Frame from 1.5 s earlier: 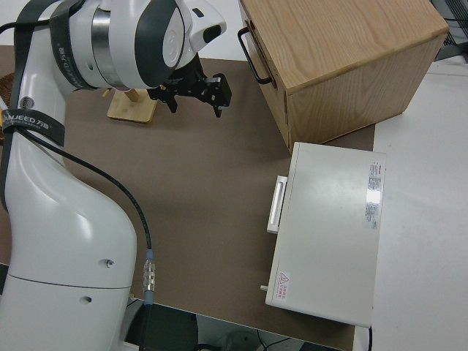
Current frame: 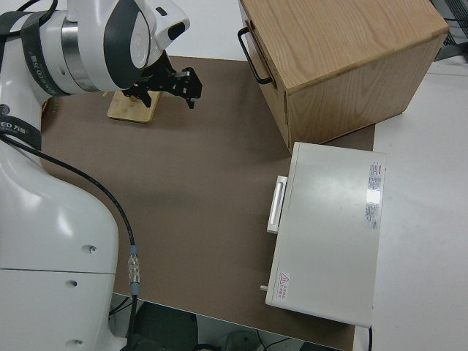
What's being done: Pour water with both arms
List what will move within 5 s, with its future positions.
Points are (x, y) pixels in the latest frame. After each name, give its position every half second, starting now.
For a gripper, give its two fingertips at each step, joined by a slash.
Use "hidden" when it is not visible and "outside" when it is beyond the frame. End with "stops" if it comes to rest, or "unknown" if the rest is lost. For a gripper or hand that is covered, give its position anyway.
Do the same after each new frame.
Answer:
right gripper: (148, 106)/(192, 108) (140, 98)/(177, 99) (132, 90)/(162, 90) (126, 82)/(150, 82) (130, 75)/(147, 76) (134, 71)/(147, 73) (139, 71)/(149, 71) (150, 70)/(158, 69) (169, 68)/(176, 68) (162, 86)/(170, 86) (139, 117)/(148, 117)

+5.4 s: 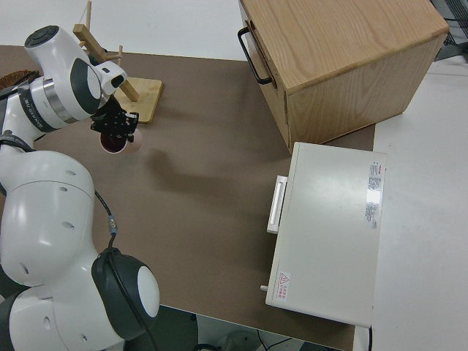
pink mug: (120, 140) (79, 158) (72, 162) (68, 165) (64, 167) (65, 165) (66, 163) hidden hidden hidden hidden
right gripper: (121, 142)/(130, 141) (80, 162)/(88, 163) (74, 164)/(81, 166) (71, 165)/(78, 167) (74, 159)/(83, 162) (91, 136)/(111, 141) (109, 114)/(139, 119) (128, 102)/(164, 108) (147, 98)/(185, 104) (167, 94)/(207, 101) (173, 93)/(214, 99)

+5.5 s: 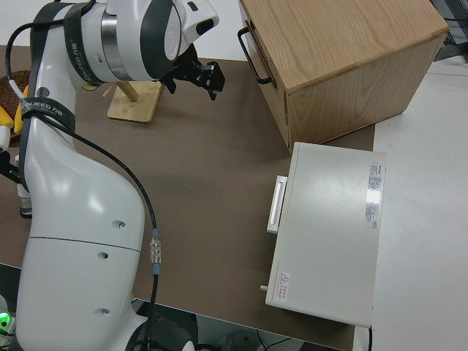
left gripper: (26, 184)/(37, 173) (25, 182)/(37, 171) (25, 179)/(38, 170) (24, 177)/(38, 169) (22, 175)/(38, 169) stops

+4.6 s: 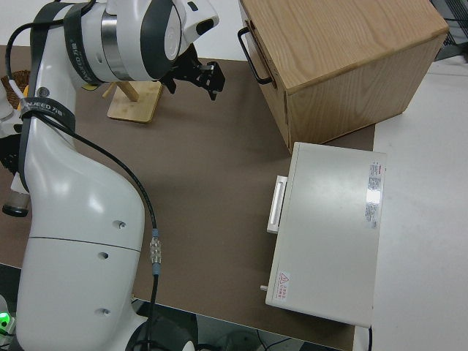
left gripper: (19, 173)/(38, 170) (19, 172)/(38, 169) (19, 172)/(38, 168) (20, 173)/(38, 168) (23, 180)/(36, 170) (24, 183)/(33, 170) (24, 184)/(28, 170) outside outside outside outside

